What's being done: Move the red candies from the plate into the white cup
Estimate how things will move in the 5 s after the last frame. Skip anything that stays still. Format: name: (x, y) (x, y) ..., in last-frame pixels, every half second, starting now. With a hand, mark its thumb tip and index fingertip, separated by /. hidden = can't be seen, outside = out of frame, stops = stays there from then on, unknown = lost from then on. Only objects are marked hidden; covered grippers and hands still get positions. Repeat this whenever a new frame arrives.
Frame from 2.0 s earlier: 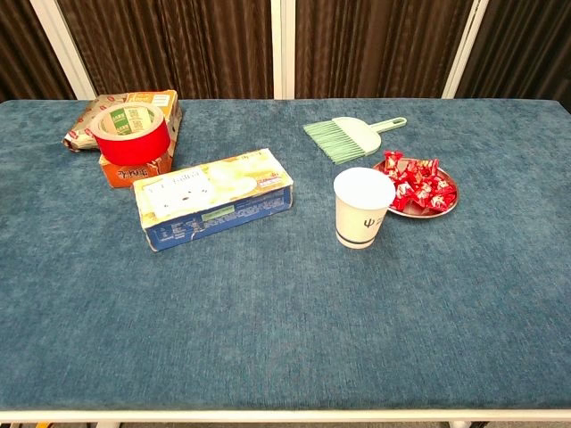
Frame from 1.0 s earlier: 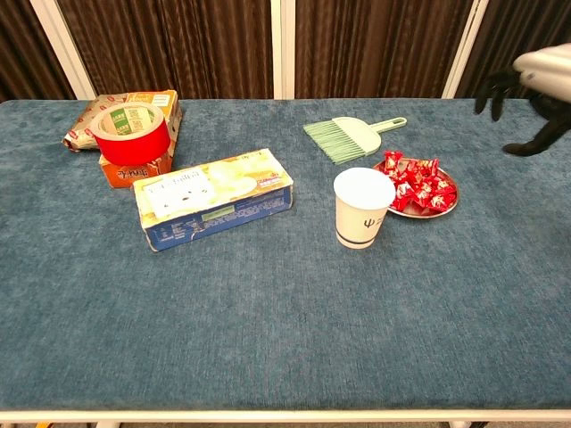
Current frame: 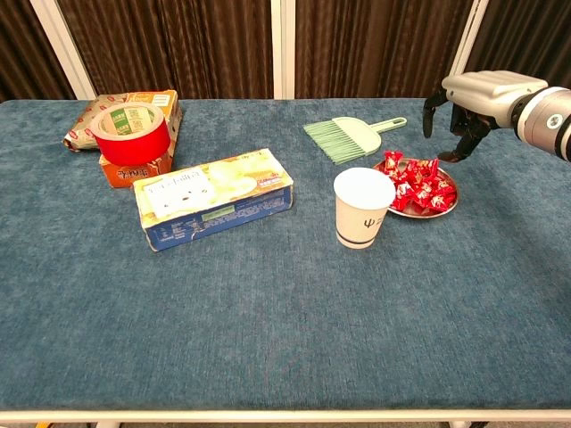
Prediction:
red wrapped candy: (413, 177) (413, 177) (413, 177) (412, 177) (401, 147) (369, 132) (367, 149) hidden hidden hidden hidden
robot hand: (439, 157)/(427, 136) (429, 170)/(419, 155) (421, 180)/(411, 163) (417, 185)/(408, 168) (405, 156)/(397, 139) (375, 142)/(366, 122) (373, 158)/(359, 133) (395, 160)/(375, 130) (426, 169)/(410, 148) (430, 190)/(414, 174) (429, 200)/(414, 188)

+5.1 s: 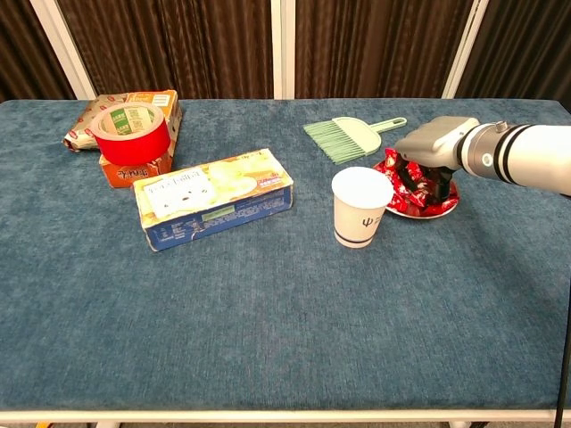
red wrapped candy: (418, 195) (418, 190) (404, 149) (372, 169) hidden hidden hidden hidden hidden hidden hidden
red wrapped candy: (392, 161) (392, 161) (392, 161) (392, 161) (392, 161) (392, 161) (392, 165) (392, 172) (394, 175) (395, 162) (382, 153)
red wrapped candy: (398, 182) (398, 182) (401, 183) (401, 183) (401, 183) (401, 183) (402, 187) (409, 193) stops
robot hand: (428, 201)/(413, 189) (426, 195)/(416, 183) (412, 152)/(402, 141) (378, 174)/(371, 157) (387, 158)/(372, 133) (403, 164)/(385, 145) (394, 182)/(377, 165) (399, 189)/(381, 175) (401, 191)/(386, 173) (400, 173)/(389, 156) (386, 165)/(375, 148)

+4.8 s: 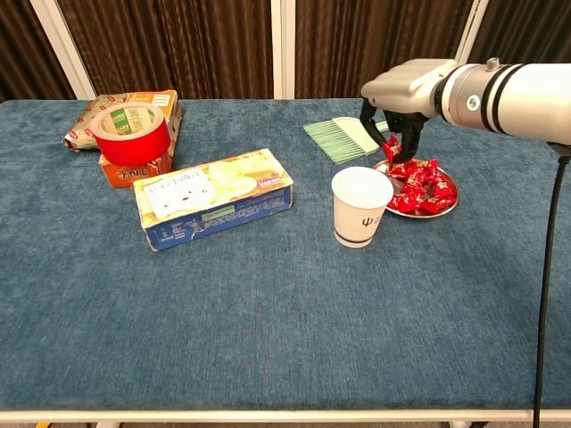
red wrapped candy: (391, 150) (368, 159) (361, 190) (359, 202) stops
red wrapped candy: (411, 194) (411, 194) (411, 194) (411, 194) (411, 194) (411, 195) (411, 195) (405, 173) (376, 157) (362, 195) (360, 204)
robot hand: (395, 160)/(385, 144) (373, 172)/(360, 152) (377, 168)/(358, 146) (410, 176)/(387, 155) (425, 192)/(400, 176) (422, 201)/(400, 187) (420, 202)/(402, 187) (413, 181)/(398, 166) (383, 167)/(369, 152) (373, 184)/(347, 160) (410, 175)/(383, 154)

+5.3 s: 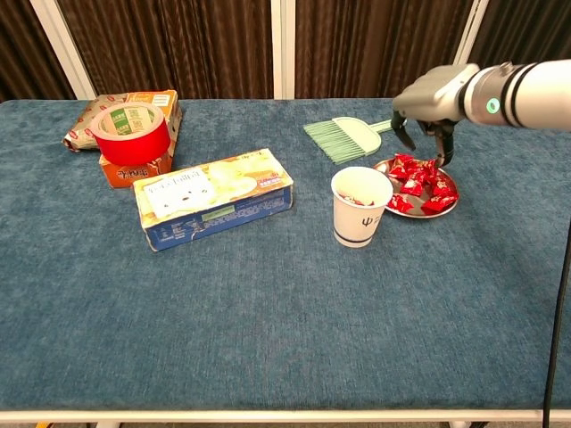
red wrapped candy: (413, 184) (414, 184) (416, 185) (414, 178) (402, 163) (364, 152) (357, 178) (355, 193) stops
robot hand: (439, 165)/(413, 148) (430, 183)/(408, 167) (429, 193)/(410, 179) (425, 187)/(408, 173) (411, 171)/(396, 157) (373, 160)/(358, 145) (379, 169)/(356, 149) (396, 179)/(370, 155) (405, 190)/(385, 169) (396, 190)/(377, 172) (395, 189)/(375, 171)

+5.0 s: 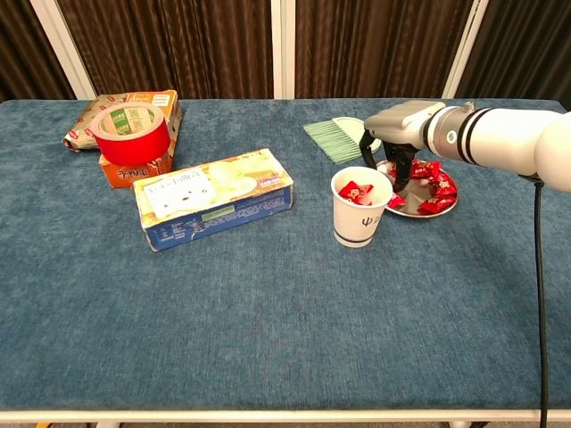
red wrapped candy: hidden hidden hidden (374, 158) (359, 145) (353, 166) (352, 192) stops
robot hand: (395, 189)/(375, 171) (395, 190)/(374, 174) (394, 187)/(377, 171) (384, 169)/(373, 151) (368, 155)/(356, 135) (372, 167)/(356, 143) (393, 164)/(376, 137) (412, 187)/(398, 161) (401, 197)/(389, 172) (398, 201)/(385, 176) (399, 205)/(384, 178)

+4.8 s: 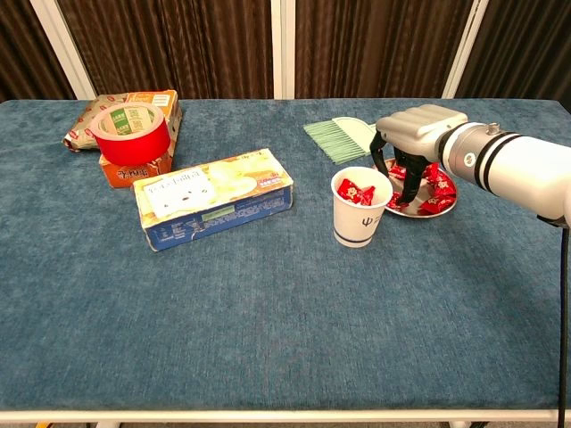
red wrapped candy: (394, 202) (393, 201) (393, 200) (389, 174) (373, 156) (364, 175) (376, 190) stops
red wrapped candy: (425, 170) (425, 170) (425, 170) (425, 170) (425, 170) (425, 170) (425, 170) (425, 170) (418, 169) (404, 166) (401, 166)
robot hand: (399, 202)/(385, 177) (399, 210)/(381, 180) (399, 207)/(383, 185) (394, 183)/(385, 164) (379, 166)/(371, 147) (368, 182)/(359, 162) (387, 164)/(361, 128) (454, 183)/(434, 160) (455, 193)/(435, 175) (445, 196)/(428, 180) (441, 198)/(426, 182)

